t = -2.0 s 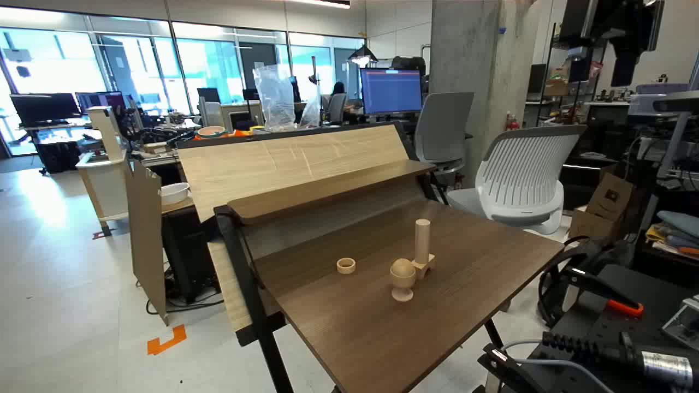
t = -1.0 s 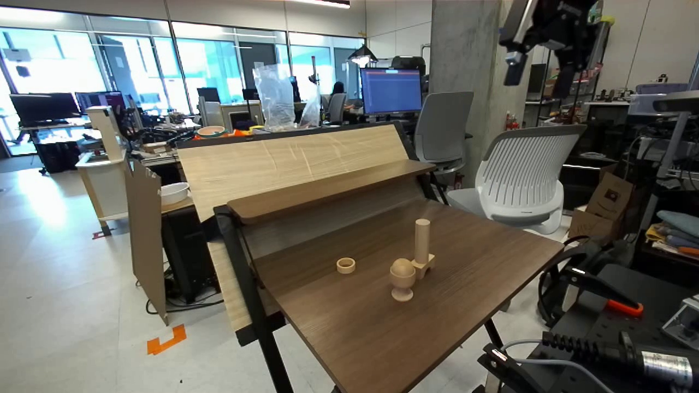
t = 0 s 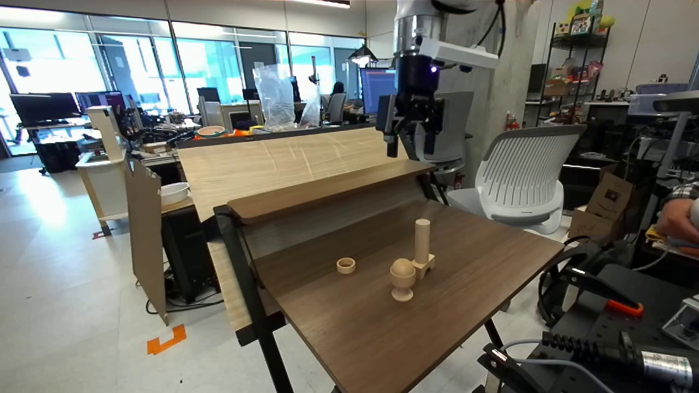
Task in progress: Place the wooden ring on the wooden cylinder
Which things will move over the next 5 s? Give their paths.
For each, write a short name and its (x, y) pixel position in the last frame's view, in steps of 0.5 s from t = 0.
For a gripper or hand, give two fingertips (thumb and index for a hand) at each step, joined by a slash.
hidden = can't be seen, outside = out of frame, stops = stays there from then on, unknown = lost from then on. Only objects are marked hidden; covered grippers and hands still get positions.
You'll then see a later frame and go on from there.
white VR controller: (696, 213) (674, 177) (652, 140) (647, 156) (648, 174) (640, 184) (628, 191) (615, 198) (607, 201) (609, 195) (619, 181)
human hand: (679, 212)/(657, 227) (661, 173)/(636, 186) (642, 135)/(615, 144) (639, 149)/(612, 159) (638, 169)/(617, 178) (630, 180)/(609, 190) (617, 187)/(598, 197) (604, 194)/(587, 204) (597, 196)/(581, 204) (599, 189)/(583, 196) (608, 177)/(592, 184)
gripper: (428, 154)/(395, 157) (372, 175)/(345, 182) (361, 179)/(335, 187) (358, 187)/(333, 196) (354, 219)/(336, 232) (368, 231)/(358, 250) (375, 236)/(368, 256) (366, 243)/(359, 263) (357, 250)/(349, 271) (346, 257)/(341, 272) (340, 260)/(336, 270)

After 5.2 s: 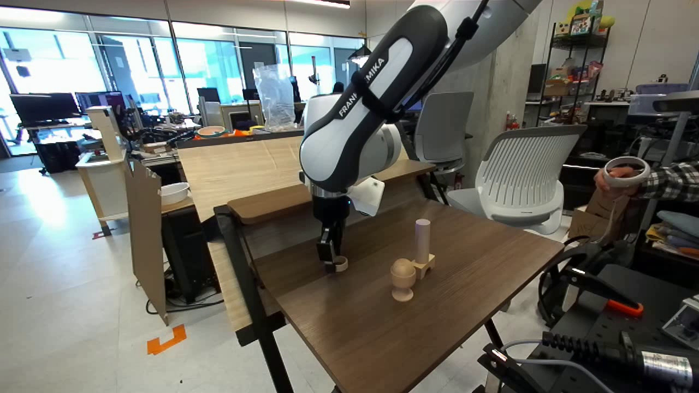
wooden ring: (339, 263) (333, 242) (356, 214) (400, 199) (442, 187) (451, 188) (448, 196) (441, 203) (431, 205) (425, 208) (423, 211)
white VR controller: (624, 176) (669, 144) hidden hidden hidden hidden hidden (688, 148) (682, 153) stops
human hand: (612, 171)/(595, 179) (657, 141)/(637, 150) outside outside outside (697, 143)/(689, 152) (691, 143)/(678, 154) (681, 144)/(664, 155) (672, 150)/(655, 159) stops
gripper: (336, 258)/(332, 269) (329, 239)/(324, 249) (349, 210)/(345, 220) (395, 193)/(394, 202) (433, 184)/(433, 193) (443, 185)/(442, 194) (440, 192)/(439, 201) (435, 200)/(432, 209) (425, 201)/(422, 209) (419, 208)/(414, 216) (415, 211)/(410, 220)

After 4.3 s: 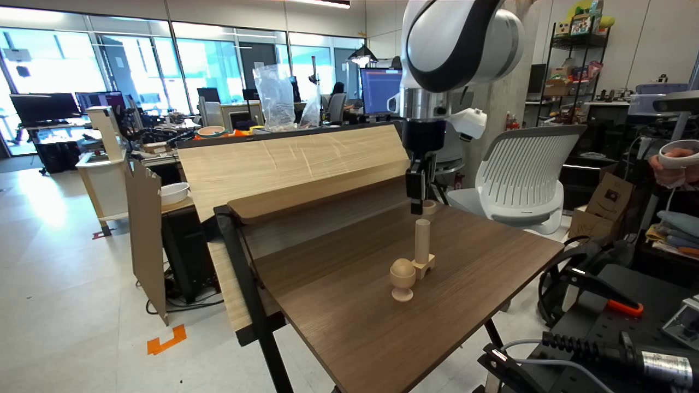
human hand: (668, 154)/(651, 163) (672, 153)/(654, 162) (675, 152)/(658, 162) (678, 152)/(662, 162) (681, 154)/(665, 164) (683, 154)/(668, 165) (682, 152)/(666, 163) (680, 150)/(663, 161) (677, 151)/(660, 162) (674, 153)/(656, 164) (672, 154)/(654, 165)

